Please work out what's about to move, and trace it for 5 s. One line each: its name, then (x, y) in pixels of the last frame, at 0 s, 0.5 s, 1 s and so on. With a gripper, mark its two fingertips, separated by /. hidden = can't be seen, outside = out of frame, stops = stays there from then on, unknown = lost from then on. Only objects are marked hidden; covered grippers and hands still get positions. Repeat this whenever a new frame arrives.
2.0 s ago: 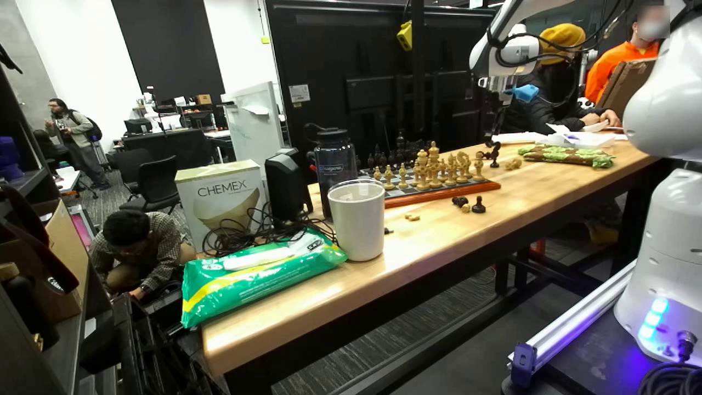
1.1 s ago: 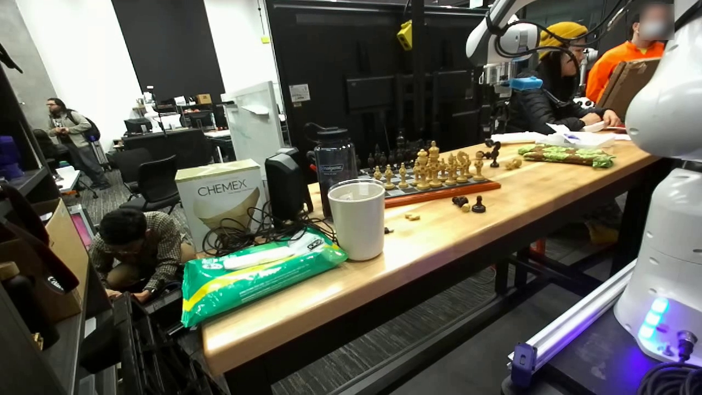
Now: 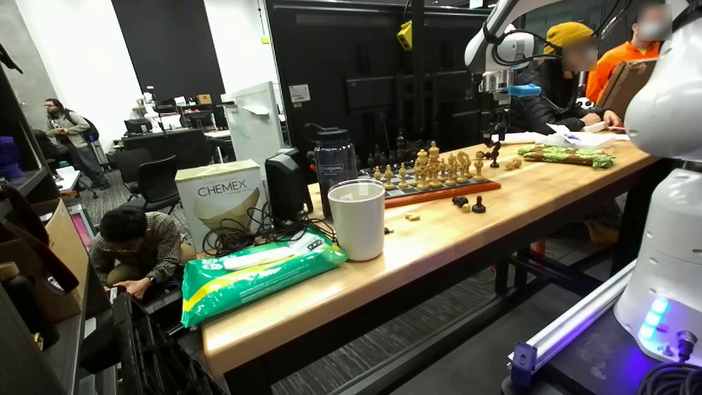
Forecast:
black chess piece: (495, 156) (495, 156) (494, 156) (494, 155) (490, 151) (479, 142) (463, 126) (449, 124) (435, 122) (421, 122) (409, 126)
gripper: (501, 141)/(489, 145) (504, 142)/(491, 146) (501, 147)/(490, 150) (497, 151)/(493, 152) (494, 150)/(491, 151) (480, 145)/(478, 145) (469, 137)/(467, 138) (469, 138)/(467, 138) (450, 132)/(448, 133) (426, 126)/(425, 127) (414, 127)/(413, 128)

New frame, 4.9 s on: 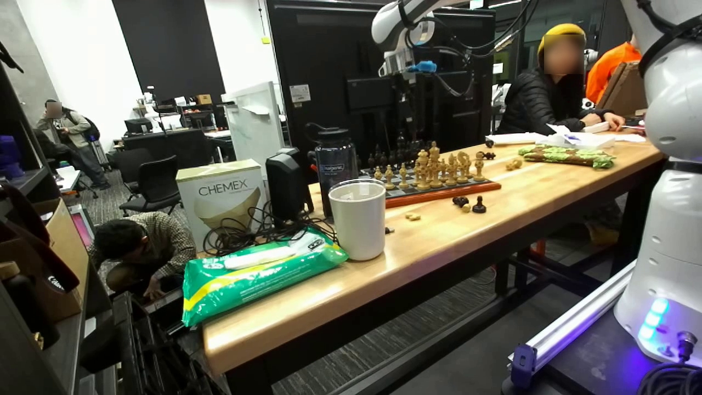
black chess piece: (409, 126) (407, 128) (393, 132) (380, 132) (370, 136) (366, 139) (365, 146) (365, 152) (366, 154) stops
gripper: (413, 127)/(413, 128) (413, 129)/(412, 130) (396, 132)/(396, 133) (380, 130)/(380, 130) (371, 134)/(371, 135) (367, 135)/(368, 136) (368, 141)/(369, 142) (369, 146)/(370, 147) stops

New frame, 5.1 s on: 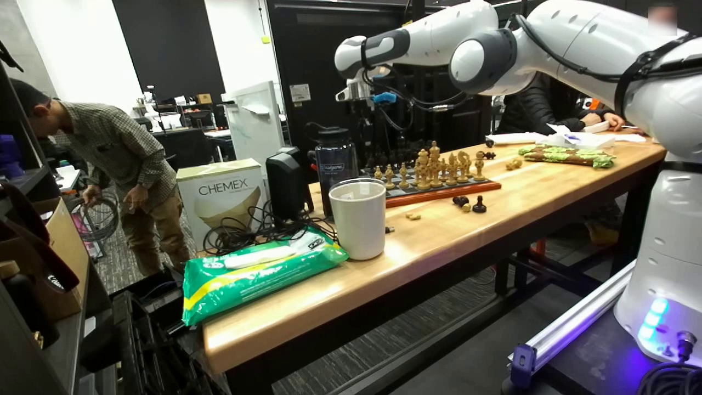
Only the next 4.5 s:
gripper: (368, 151)/(369, 152) (369, 153)/(370, 154) (369, 154)/(370, 154) (367, 153)/(371, 154) (365, 147)/(371, 149) (365, 142)/(370, 144) (376, 121)/(377, 123) (388, 112)/(381, 115) (392, 110)/(379, 114) (393, 111)/(375, 114)

